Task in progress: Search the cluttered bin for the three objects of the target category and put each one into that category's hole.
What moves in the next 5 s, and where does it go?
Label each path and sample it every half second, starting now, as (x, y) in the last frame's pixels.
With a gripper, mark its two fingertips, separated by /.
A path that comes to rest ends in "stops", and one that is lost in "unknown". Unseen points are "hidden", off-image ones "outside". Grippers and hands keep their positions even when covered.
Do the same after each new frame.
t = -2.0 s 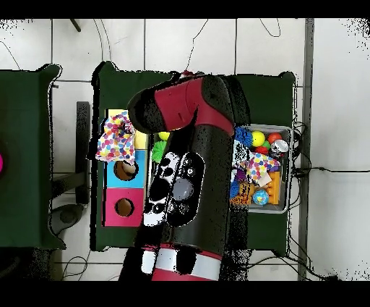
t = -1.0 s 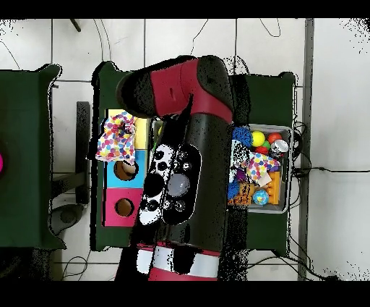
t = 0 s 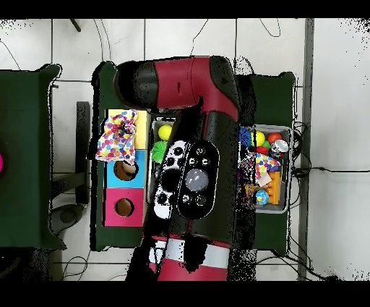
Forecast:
gripper: (192, 87)/(202, 96) (186, 90)/(195, 99) (184, 93)/(192, 102) (179, 102)/(187, 111) (185, 101)/(192, 110) (182, 101)/(189, 110) (165, 97)/(173, 105) (152, 85)/(164, 89) (157, 69)/(169, 70) (157, 60)/(169, 61) (162, 60)/(174, 61)

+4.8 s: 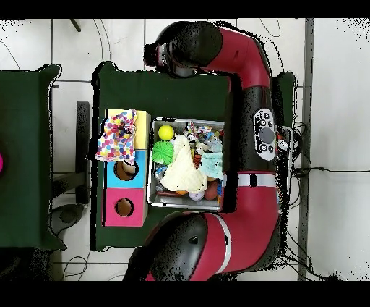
gripper: (158, 59)/(171, 60) (165, 69)/(178, 69) (177, 87)/(190, 87) (186, 93)/(199, 93) (186, 96)/(198, 96) (187, 100)/(198, 100) (185, 111)/(196, 111) (184, 119)/(195, 119) (190, 126)/(201, 126) stops

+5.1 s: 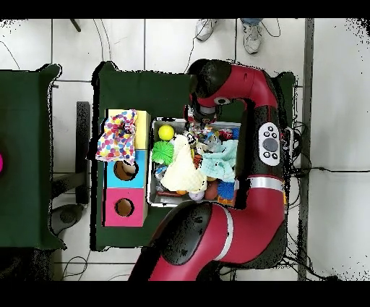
small polka-dot cloth: (200, 131) (200, 131) (200, 131) (200, 131) (200, 131) (200, 131) (200, 131) (200, 130) (201, 130) (204, 128) (206, 117)
gripper: (190, 127)/(201, 127) (190, 126)/(200, 126) (188, 130)/(199, 130) (188, 130)/(198, 131) (189, 130)/(199, 131) (188, 130)/(198, 130) (193, 130)/(193, 130) (191, 129)/(191, 129) (191, 131)/(191, 131) (196, 131)/(196, 131) (202, 115)/(202, 115)

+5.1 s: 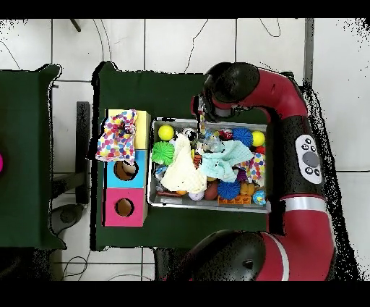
small polka-dot cloth: (206, 114) (200, 96) (191, 83) (171, 71) (137, 62) (116, 68) (127, 85) (155, 99) (176, 113) (180, 107) (172, 92)
gripper: (202, 111)/(202, 111) (195, 90)/(195, 90) (186, 75)/(186, 75) (168, 58)/(168, 58) (129, 47)/(129, 47) (105, 57)/(105, 57) (118, 75)/(118, 75) (146, 92)/(146, 92) (171, 110)/(171, 110) (174, 102)/(174, 102) (166, 82)/(166, 82)

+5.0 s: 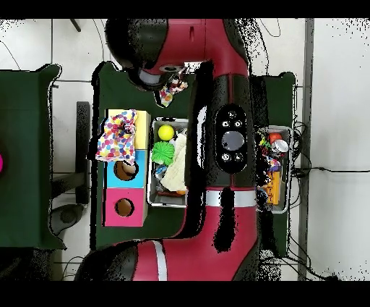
small polka-dot cloth: (172, 92) (164, 96) (162, 99) (150, 101) (139, 100) (134, 109) (129, 117) (127, 122) (128, 124) (128, 126) (128, 127)
gripper: (166, 82)/(166, 82) (159, 86)/(159, 86) (156, 91)/(156, 91) (147, 93)/(147, 93) (136, 90)/(136, 90) (130, 97)/(130, 97) (126, 111)/(126, 111) (122, 118)/(122, 118) (122, 121)/(122, 121) (124, 125)/(124, 125) (125, 124)/(125, 124)

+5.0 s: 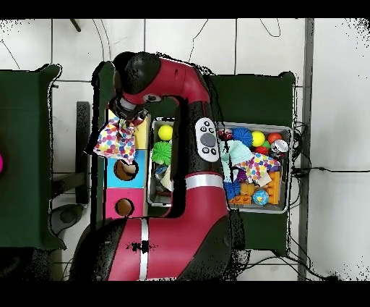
gripper: (125, 124)/(125, 124) (125, 124)/(125, 124) (125, 123)/(125, 123) (125, 124)/(125, 124) (125, 123)/(125, 123) (121, 122)/(131, 127) (120, 122)/(131, 127) stops

